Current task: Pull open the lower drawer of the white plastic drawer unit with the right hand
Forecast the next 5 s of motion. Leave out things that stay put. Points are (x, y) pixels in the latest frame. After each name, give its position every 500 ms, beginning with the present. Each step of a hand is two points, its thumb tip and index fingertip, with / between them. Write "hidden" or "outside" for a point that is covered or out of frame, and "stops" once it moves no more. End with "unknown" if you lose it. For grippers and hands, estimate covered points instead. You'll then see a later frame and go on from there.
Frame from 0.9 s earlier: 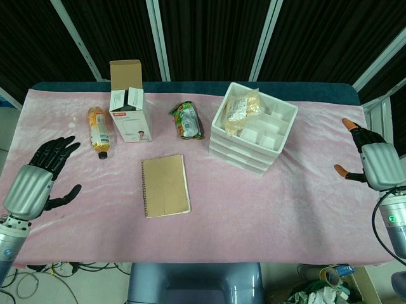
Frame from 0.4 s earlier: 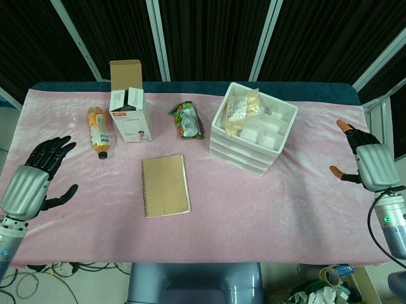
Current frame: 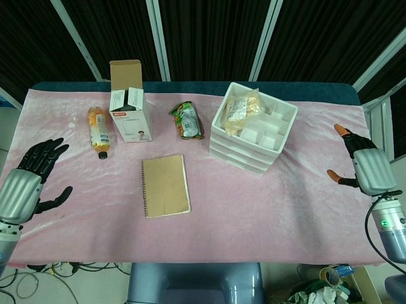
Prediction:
left robot hand: (71, 187)/(68, 145) (52, 201)/(43, 161) (39, 209)/(29, 170) (39, 212)/(30, 173) stops
right robot hand: (327, 170)/(335, 125) (315, 188)/(322, 141) (287, 212)/(289, 167) (263, 207)/(267, 165) (247, 194)/(252, 157) (238, 183)/(244, 152) (231, 178)/(238, 148) (227, 175)/(232, 145) (224, 172)/(229, 143) (223, 171)/(227, 142) (220, 172)/(225, 143)

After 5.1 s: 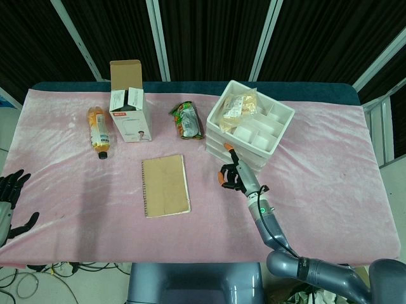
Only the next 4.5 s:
clear plastic lower drawer: (240, 144) (238, 148) (235, 151) (231, 155) (228, 159) (225, 162) stops
right robot hand: (219, 172)/(225, 144) (216, 178)/(221, 149) (213, 185)/(215, 155) (209, 192)/(210, 161) (205, 197)/(206, 166) (203, 203)/(204, 171) (205, 208)/(203, 179) (208, 221)/(205, 191) (230, 232)/(226, 202) (286, 230)/(288, 197)

